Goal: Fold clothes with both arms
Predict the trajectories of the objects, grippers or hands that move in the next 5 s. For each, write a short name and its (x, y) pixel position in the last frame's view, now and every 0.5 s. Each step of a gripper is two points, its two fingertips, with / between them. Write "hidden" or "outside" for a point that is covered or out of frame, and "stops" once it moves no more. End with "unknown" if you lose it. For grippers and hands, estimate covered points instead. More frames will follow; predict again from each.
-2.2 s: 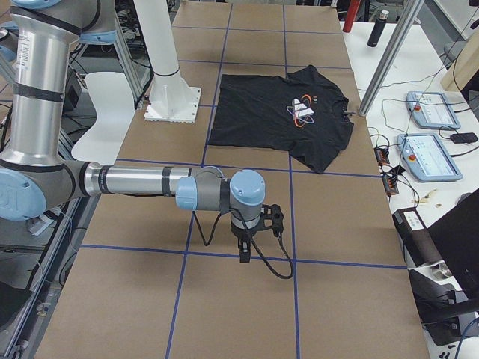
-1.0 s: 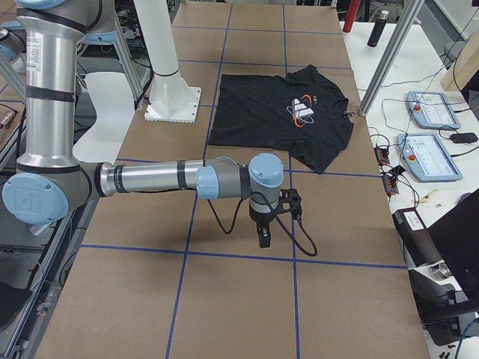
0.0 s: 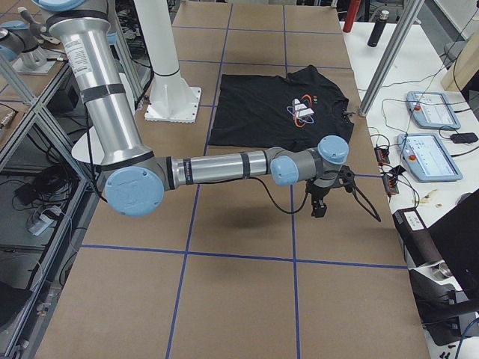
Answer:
robot's left gripper: outside (303, 9)/(298, 13) (303, 13)/(297, 18) stops
robot's right gripper: (307, 193)/(313, 215) (323, 169)/(326, 189) (324, 158)/(325, 176) (325, 160)/(325, 176) (322, 164)/(322, 177) (321, 167)/(322, 176) (322, 170)/(322, 170) (325, 161)/(325, 162) (329, 138)/(329, 138) (327, 125)/(327, 125) (320, 120)/(320, 120)

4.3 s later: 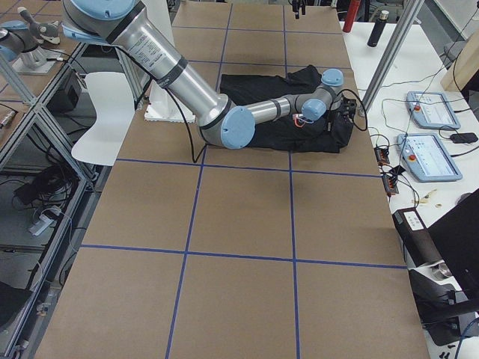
robot's left gripper: (303, 15)/(297, 19) (303, 15)/(297, 19) (303, 15)/(297, 19) (304, 16)/(298, 20) (308, 28)/(302, 33) (314, 43)/(311, 48) (315, 52)/(312, 58) (315, 58)/(312, 63) (314, 62)/(312, 66) (312, 65)/(311, 68) (312, 66)/(311, 66)
robot's right gripper: (328, 130)/(328, 130) (323, 121)/(323, 121) (317, 120)/(317, 120) (319, 117)/(319, 118) (320, 105)/(320, 115) (323, 108)/(325, 122) (321, 137)/(325, 153) (318, 151)/(324, 168) stops

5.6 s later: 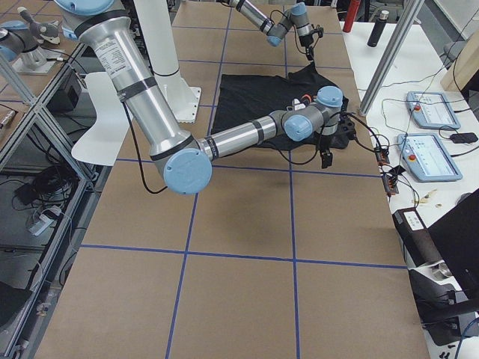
robot's left gripper: (314, 66)/(314, 66) (314, 79)/(314, 79) (314, 88)/(314, 89) (314, 90)/(315, 91) (309, 85)/(311, 88) (293, 77)/(294, 79) (267, 68)/(266, 70) (240, 64)/(238, 67) (231, 67)/(230, 73) (228, 70)/(227, 76) (227, 73)/(227, 77)
robot's right gripper: (318, 151)/(324, 167) (318, 150)/(324, 167) (318, 150)/(323, 167) (317, 151)/(323, 167) (316, 148)/(320, 165) (290, 141)/(290, 157) (252, 134)/(249, 150) (226, 130)/(221, 146) (222, 130)/(217, 145) stops

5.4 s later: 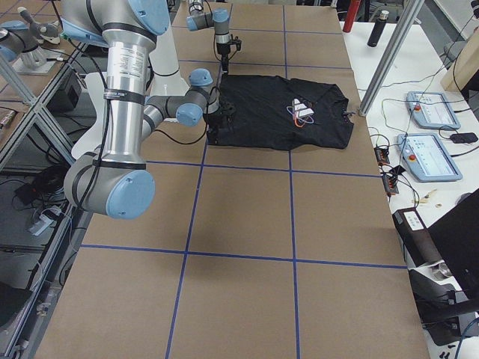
robot's right gripper: (222, 129)/(217, 145) (222, 129)/(217, 145) (222, 129)/(217, 145) (222, 130)/(217, 145) (222, 130)/(217, 145) (222, 130)/(217, 145) (222, 130)/(217, 145) (222, 132)/(217, 147) (220, 133)/(214, 148) (215, 136)/(209, 149) (214, 139)/(210, 147)

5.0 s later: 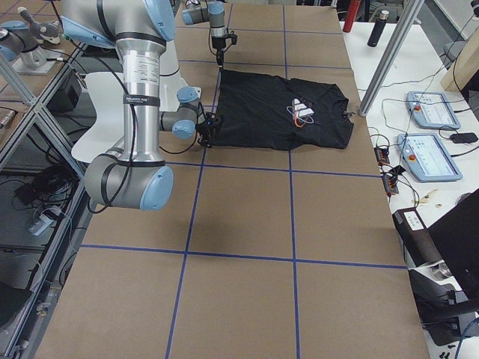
black printed T-shirt: (279, 111) (279, 111) (279, 111) (279, 111) (279, 111) (268, 110) (254, 109) (252, 109) (254, 109) (261, 110) (268, 110)
robot's left gripper: (221, 71)/(221, 71) (221, 72)/(221, 72) (221, 72)/(221, 72) (221, 72)/(221, 72) (221, 71)/(221, 71) (216, 66)/(216, 66) (199, 58)/(198, 58) (192, 51)/(192, 51) (212, 51)/(212, 51) (240, 53)/(240, 53) (260, 47)/(260, 47)
robot's right gripper: (214, 138)/(210, 147) (211, 139)/(208, 146) (209, 139)/(207, 145) (208, 142)/(207, 145) (207, 142)/(207, 142) (201, 134)/(201, 134) (181, 119)/(181, 119) (176, 112)/(176, 112) (203, 119)/(203, 119) (235, 122)/(235, 122) (256, 114)/(256, 114)

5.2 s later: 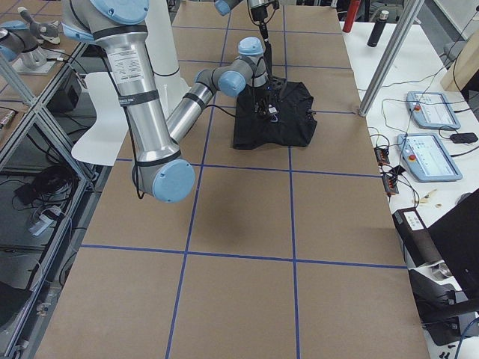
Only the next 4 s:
robot's left gripper: (267, 46)/(267, 46) (277, 57)/(277, 57) (288, 69)/(288, 69) (295, 72)/(295, 72) (298, 75)/(298, 75) (299, 75)/(299, 75) (300, 74)/(300, 75) (302, 65)/(301, 70) (287, 58)/(285, 63)
robot's right gripper: (264, 116)/(264, 116) (278, 122)/(277, 122) (288, 133)/(288, 133) (294, 143)/(294, 143) (295, 147)/(295, 147) (296, 150)/(296, 150) (296, 152)/(296, 153) (305, 142)/(302, 152) (301, 137)/(301, 151)

